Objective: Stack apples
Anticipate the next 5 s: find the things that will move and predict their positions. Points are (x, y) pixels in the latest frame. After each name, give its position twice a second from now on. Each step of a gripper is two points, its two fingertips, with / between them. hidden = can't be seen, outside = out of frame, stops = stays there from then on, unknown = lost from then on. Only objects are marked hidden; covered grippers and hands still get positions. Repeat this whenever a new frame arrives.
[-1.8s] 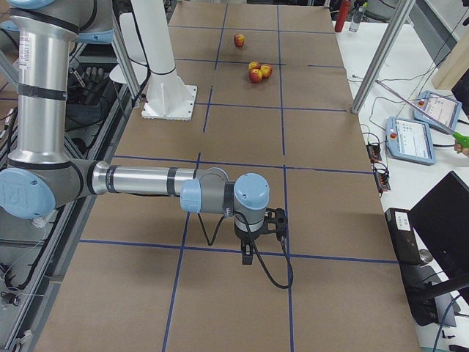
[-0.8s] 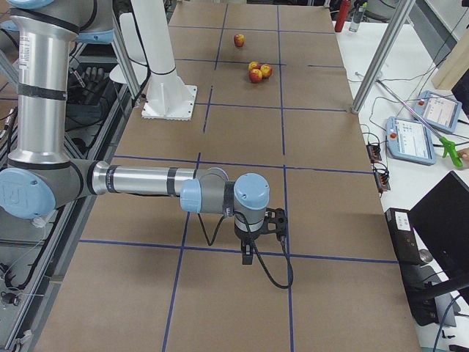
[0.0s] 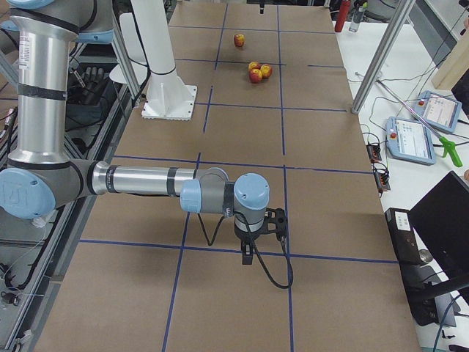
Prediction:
red-yellow apple: (239, 40) (239, 40) (239, 40) (239, 40) (239, 40) (239, 40) (239, 40) (239, 40) (244, 42) (252, 45) (257, 49)
robot's left gripper: (263, 13)/(262, 18) (250, 27)/(250, 32) (243, 38)/(244, 44) (243, 37)/(244, 44) (240, 37)/(241, 44) (241, 39)/(242, 46) (241, 42)/(242, 49) (239, 43)/(240, 50) (240, 43)/(240, 49) (249, 48)/(251, 54) (257, 53)/(260, 59)

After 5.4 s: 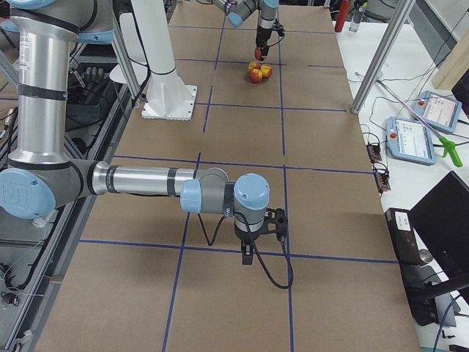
robot's left gripper: (259, 57)/(262, 64) (257, 63)/(260, 70) (256, 65)/(258, 72) (258, 65)/(260, 72) (258, 65)/(261, 72) (258, 63)/(261, 71) (260, 55)/(263, 63) (269, 34)/(271, 41) (275, 12)/(274, 19) outside/(268, 2) outside

